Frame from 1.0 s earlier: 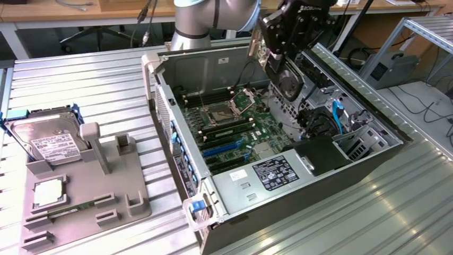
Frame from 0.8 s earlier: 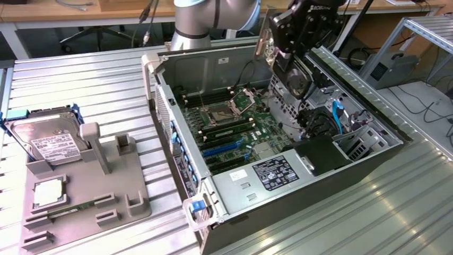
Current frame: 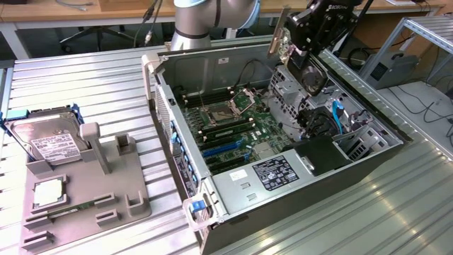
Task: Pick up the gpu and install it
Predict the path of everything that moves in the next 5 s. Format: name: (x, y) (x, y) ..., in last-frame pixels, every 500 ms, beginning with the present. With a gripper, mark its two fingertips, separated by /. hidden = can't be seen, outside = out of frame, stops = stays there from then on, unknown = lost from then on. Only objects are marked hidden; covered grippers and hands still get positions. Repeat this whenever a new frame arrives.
black robot gripper: (297, 67)/(304, 62) (299, 68)/(305, 63) (301, 69)/(307, 64) (303, 69)/(309, 65) (304, 70)/(311, 65) stops

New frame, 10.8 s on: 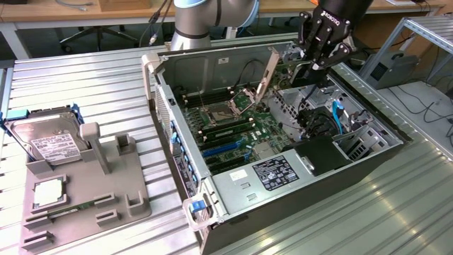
graphics card with black fan: (294, 75) (289, 77) (284, 80) (279, 82) (276, 85) (273, 87) (272, 87) (270, 88) (266, 91) (263, 95) (260, 98)
black robot gripper: (311, 76)/(306, 69) (307, 77)/(302, 70) (303, 79)/(298, 72) (297, 81)/(292, 74) (294, 84)/(289, 77) (291, 86)/(286, 79) (290, 86)/(285, 79) (289, 87)/(284, 80) (285, 90)/(280, 83) (282, 94)/(277, 87) (279, 96)/(275, 89)

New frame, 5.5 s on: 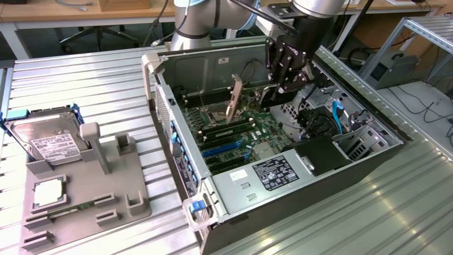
graphics card with black fan: (259, 99) (255, 103) (251, 107) (248, 110) (245, 113) (241, 116) (238, 119) (236, 120) (235, 121) (234, 123) (232, 125)
black robot gripper: (277, 98)/(273, 91) (274, 102)/(270, 95) (270, 106)/(266, 98) (266, 109)/(263, 102) (264, 112)/(260, 105) (260, 115)/(257, 108) (257, 118)/(253, 111) (255, 119)/(252, 112) (254, 120)/(250, 114) (252, 122)/(249, 116) (251, 124)/(248, 117)

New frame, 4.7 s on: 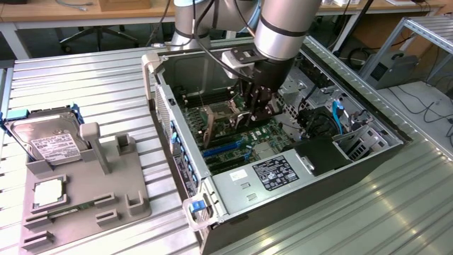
graphics card with black fan: (233, 124) (232, 125) (231, 126) (229, 127) (228, 128) (227, 128) (226, 129) (224, 131) (223, 133) stops
black robot gripper: (251, 123)/(248, 117) (250, 124)/(247, 118) (249, 125)/(246, 119) (248, 126)/(245, 120) (247, 127)/(244, 121) (246, 128)/(243, 122) (245, 129)/(242, 123) (243, 131)/(240, 125) (242, 133)/(239, 126) stops

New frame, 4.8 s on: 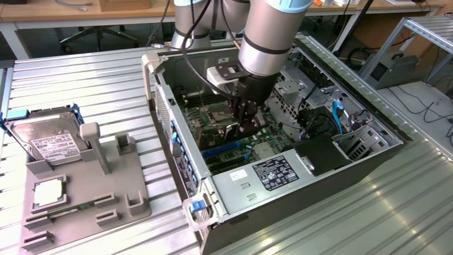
graphics card with black fan: (222, 135) (221, 135) (220, 135) (219, 135) (218, 136) (217, 137) stops
black robot gripper: (241, 134)/(238, 127) (239, 134)/(236, 128) (238, 135)/(235, 128) (237, 135)/(234, 129) (236, 136)/(233, 129) (235, 137)/(232, 130) (234, 137)/(232, 131) stops

